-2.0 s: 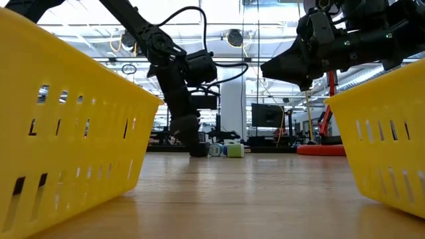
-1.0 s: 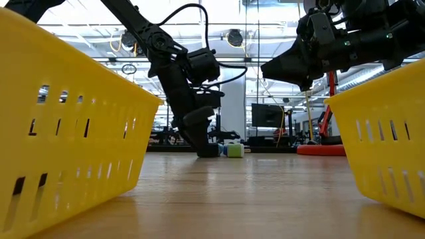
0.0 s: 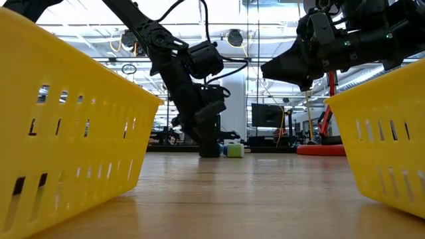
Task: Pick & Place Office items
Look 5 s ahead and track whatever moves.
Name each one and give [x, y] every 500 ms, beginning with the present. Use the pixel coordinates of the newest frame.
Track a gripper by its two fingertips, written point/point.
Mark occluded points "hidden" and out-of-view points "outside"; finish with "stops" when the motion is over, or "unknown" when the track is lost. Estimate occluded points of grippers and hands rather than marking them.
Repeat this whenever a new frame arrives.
black charger: [209, 150] [208, 150] [194, 81] [171, 16] hidden [70, 31] [76, 39] [78, 54] [62, 97] [66, 132] [70, 166]
left gripper: [211, 154]/[209, 150] [209, 153]/[207, 150] [193, 89]/[195, 84] [166, 28]/[175, 20] outside [49, 45]/[79, 43] [55, 54]/[85, 50] [56, 70]/[87, 65] [39, 114]/[72, 108] [35, 96]/[84, 98] [33, 56]/[90, 63]

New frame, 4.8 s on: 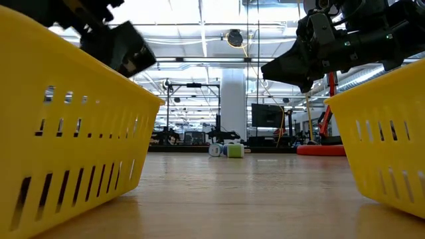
green and white charger: [235, 151] [235, 151] [235, 151] [235, 151] [235, 151] [230, 151] [223, 151] [216, 151] [209, 151] stops
left gripper: [33, 56]/[90, 63] outside outside outside [151, 79]/[151, 68] [151, 80]/[152, 68] stops
right gripper: [260, 68]/[263, 77] [260, 68]/[263, 77] [258, 79]/[261, 86] [257, 90]/[259, 96] [249, 106]/[252, 110] [233, 141]/[236, 141] [219, 141]/[223, 144] [213, 138]/[217, 142] [209, 135]/[214, 141] [206, 142]/[212, 144] [204, 150]/[209, 148]

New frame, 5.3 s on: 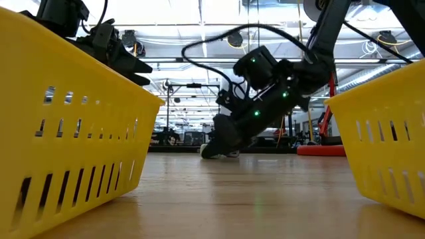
green and white charger: [210, 151] [209, 128] [209, 105] [206, 88] [202, 73] [202, 72] [184, 62] [155, 45] [64, 5] hidden hidden
left gripper: [150, 83]/[153, 70] [150, 83]/[153, 66] [150, 83]/[153, 63] [170, 81]/[175, 59] [197, 81]/[206, 59] [203, 80]/[213, 63] [182, 70]/[195, 55] [147, 54]/[165, 39] [48, 11]/[78, 0] [7, 60]/[40, 53] [2, 106]/[33, 100]
right gripper: [202, 155]/[208, 150] [203, 133]/[209, 127] [204, 111]/[211, 105] [200, 94]/[211, 82] [195, 80]/[207, 68] [195, 77]/[208, 66] [211, 79]/[220, 71] [236, 82]/[238, 80] [262, 81]/[268, 86] [264, 85]/[270, 90] [264, 84]/[270, 90]

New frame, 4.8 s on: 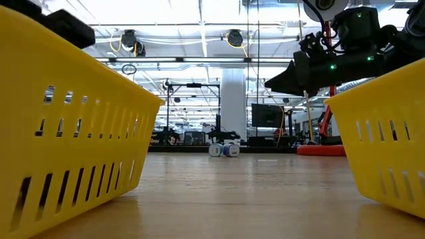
black charger: [70, 166] [70, 166] [48, 166] [53, 166] stops
purple and white charger: [230, 150] [230, 150] [230, 150] [230, 150] [230, 150] [230, 150] [230, 149] [230, 147] [230, 138] [254, 107] [268, 106]
yellow plastic basket: [71, 130] [71, 130] [64, 135] stops
left gripper: [3, 93]/[33, 86] [0, 126]/[33, 119] [3, 119]/[46, 123] [78, 53]/[104, 37] [111, 15]/[146, 3] [153, 43]/[167, 30] [180, 68]/[175, 50] [181, 71]/[179, 54] [182, 74]/[182, 57] [183, 71]/[183, 54] [182, 74]/[185, 59]
right gripper: [264, 84]/[270, 90] [264, 84]/[270, 90] [264, 84]/[270, 90] [264, 84]/[270, 90] [265, 85]/[270, 91] [254, 101]/[260, 105] [242, 121]/[247, 122] [234, 138]/[239, 136] [227, 142]/[232, 139] [250, 111]/[254, 108] [264, 108]/[269, 106]

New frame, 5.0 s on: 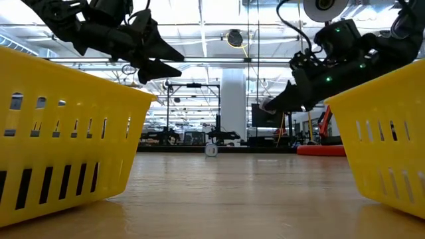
purple and white charger: [268, 106] [268, 100] [271, 93] [272, 90] [269, 97] [267, 98] [264, 88] [263, 84] [261, 81] stops
left gripper: [182, 74]/[185, 59] [183, 71]/[186, 54] [183, 71]/[186, 54] [183, 71]/[186, 54] [181, 75]/[187, 54] [181, 86]/[191, 65] [202, 86]/[204, 61] [212, 86]/[219, 60] [237, 90]/[246, 63] [256, 88]/[268, 62] [260, 89]/[271, 63]
right gripper: [264, 108]/[269, 106] [264, 100]/[272, 104] [268, 93]/[275, 101] [270, 90]/[276, 100] [266, 98]/[274, 105] [264, 100]/[271, 101] [261, 91]/[268, 89] [259, 90]/[267, 84] [257, 86]/[265, 81] stops

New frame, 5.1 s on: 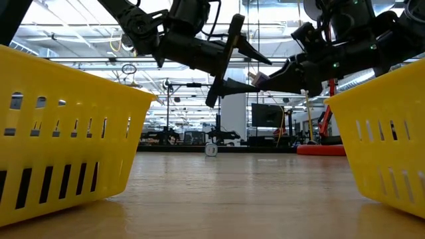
purple and white charger: [262, 81] [262, 82] [256, 70] [240, 42] [217, 37] [136, 12] hidden hidden hidden hidden hidden
left gripper: [260, 90]/[272, 64] [259, 89]/[267, 74] [253, 76]/[261, 62] [236, 48]/[244, 33] [216, 45]/[219, 27] [146, 23]/[133, 2] outside outside outside outside outside
right gripper: [258, 86]/[266, 80] [258, 87]/[266, 81] [257, 78]/[263, 79] [269, 65]/[270, 75] [293, 60]/[292, 70] [295, 64]/[296, 72] stops

